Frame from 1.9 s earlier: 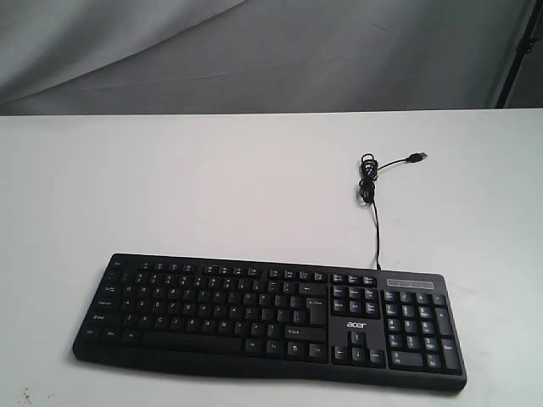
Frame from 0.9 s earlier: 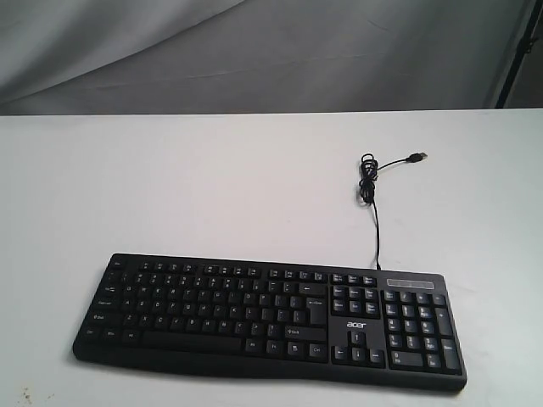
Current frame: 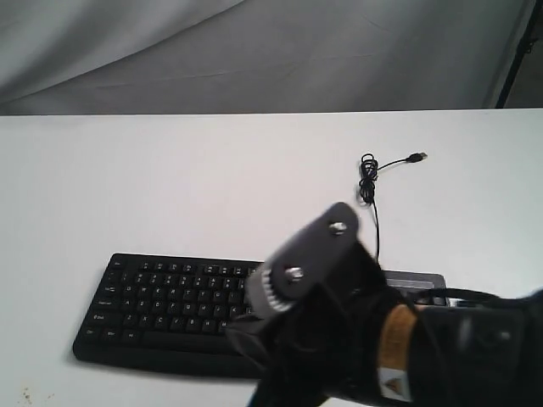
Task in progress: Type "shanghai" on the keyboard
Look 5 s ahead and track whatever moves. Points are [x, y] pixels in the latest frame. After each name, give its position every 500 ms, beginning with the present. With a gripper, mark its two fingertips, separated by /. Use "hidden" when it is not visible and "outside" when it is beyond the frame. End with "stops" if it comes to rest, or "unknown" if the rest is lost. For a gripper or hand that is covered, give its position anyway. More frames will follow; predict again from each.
robot's right gripper: [243, 329]/[243, 329] [113, 267]/[113, 267] [134, 290]/[134, 290] [133, 292]/[133, 292] [134, 295]/[134, 295] [134, 287]/[134, 287] [175, 298]/[175, 298] [196, 292]/[196, 292] [198, 303]/[198, 303] [197, 304]/[197, 304] [175, 286]/[175, 286]

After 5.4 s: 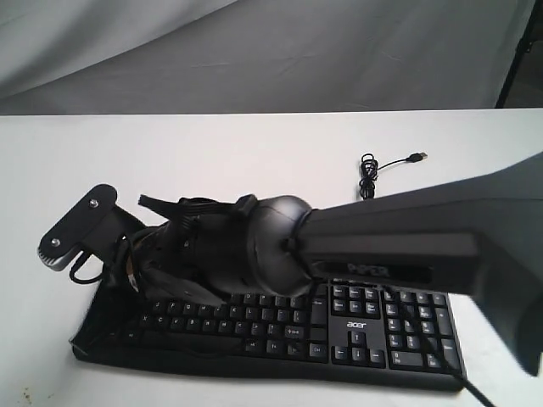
robot's right gripper: [115, 284]/[115, 284] [117, 292]/[117, 292] [120, 298]/[120, 298] [122, 300]/[122, 300] [188, 300]/[188, 300] [201, 315]/[201, 315] [200, 315]/[200, 315] [202, 317]/[202, 317] [178, 289]/[178, 289] [181, 304]/[181, 304] [184, 305]/[184, 305]

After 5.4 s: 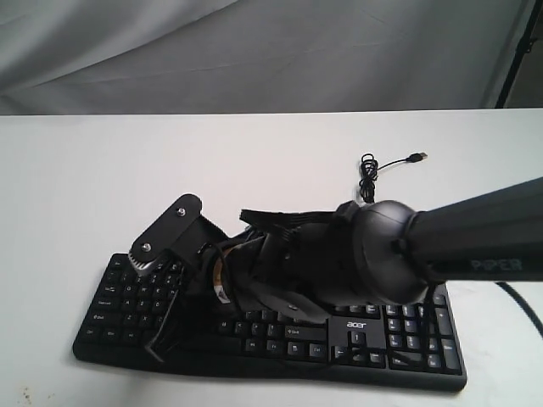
robot's right gripper: [181, 293]/[181, 293] [196, 296]/[196, 296] [198, 304]/[198, 304] [125, 272]/[125, 272] [124, 291]/[124, 291] [121, 295]/[121, 295] [120, 301]/[120, 301] [159, 288]/[159, 288] [227, 285]/[227, 285] stops

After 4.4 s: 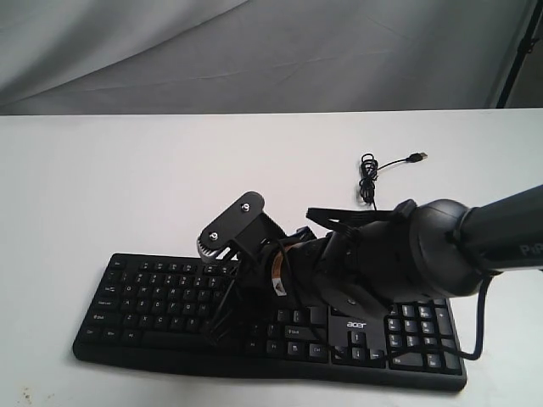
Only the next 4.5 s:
robot's right gripper: [229, 284]/[229, 284] [230, 288]/[230, 288] [240, 257]/[240, 257] [292, 293]/[292, 293] [301, 289]/[301, 289] outside outside outside stops

